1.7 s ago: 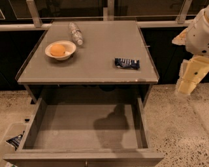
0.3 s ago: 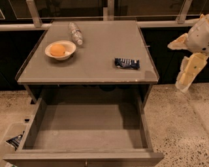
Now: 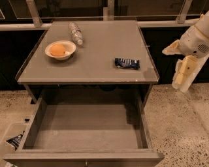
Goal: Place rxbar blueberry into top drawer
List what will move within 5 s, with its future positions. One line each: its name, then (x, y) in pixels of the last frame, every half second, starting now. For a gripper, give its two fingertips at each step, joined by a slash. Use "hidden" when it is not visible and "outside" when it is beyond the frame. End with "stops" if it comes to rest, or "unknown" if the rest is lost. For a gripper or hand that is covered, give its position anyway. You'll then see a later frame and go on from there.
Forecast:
robot gripper: (163, 52)/(175, 87) (157, 55)/(170, 88) (148, 58)/(162, 90) (139, 59)/(153, 91) (136, 57)/(148, 89) (133, 55)/(142, 86) (130, 52)/(139, 82) (127, 45)/(135, 74) (126, 43)/(133, 71) (126, 48)/(134, 76) (125, 53)/(134, 78)

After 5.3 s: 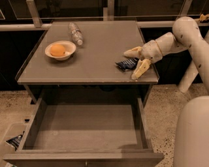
dark blue rxbar blueberry bar: (130, 64) (129, 64) (129, 66) (129, 66) (129, 62) (129, 57) (129, 54) (137, 72) (140, 94) (137, 114) (127, 118)
robot gripper: (124, 54)/(134, 78) (123, 57)/(132, 77) (123, 60)/(131, 76) (124, 60)/(130, 74) (123, 55)/(129, 68) (123, 50)/(128, 62) (122, 47)/(127, 60) (128, 64)/(133, 78) (131, 85)/(136, 100) (129, 106)/(133, 120) (121, 111)/(123, 124)

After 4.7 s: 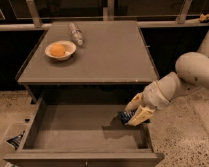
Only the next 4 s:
dark blue rxbar blueberry bar: (134, 117) (124, 119) (122, 120) (122, 125) (120, 137) (120, 137) (120, 136) (120, 134) (120, 134)
robot gripper: (126, 110)/(129, 123) (119, 111)/(120, 125) (117, 112)/(118, 125) (118, 117)/(119, 130) (116, 129)/(118, 142) (116, 129)/(118, 143) (116, 128)/(118, 141) (117, 123)/(119, 142) (120, 113)/(122, 148)

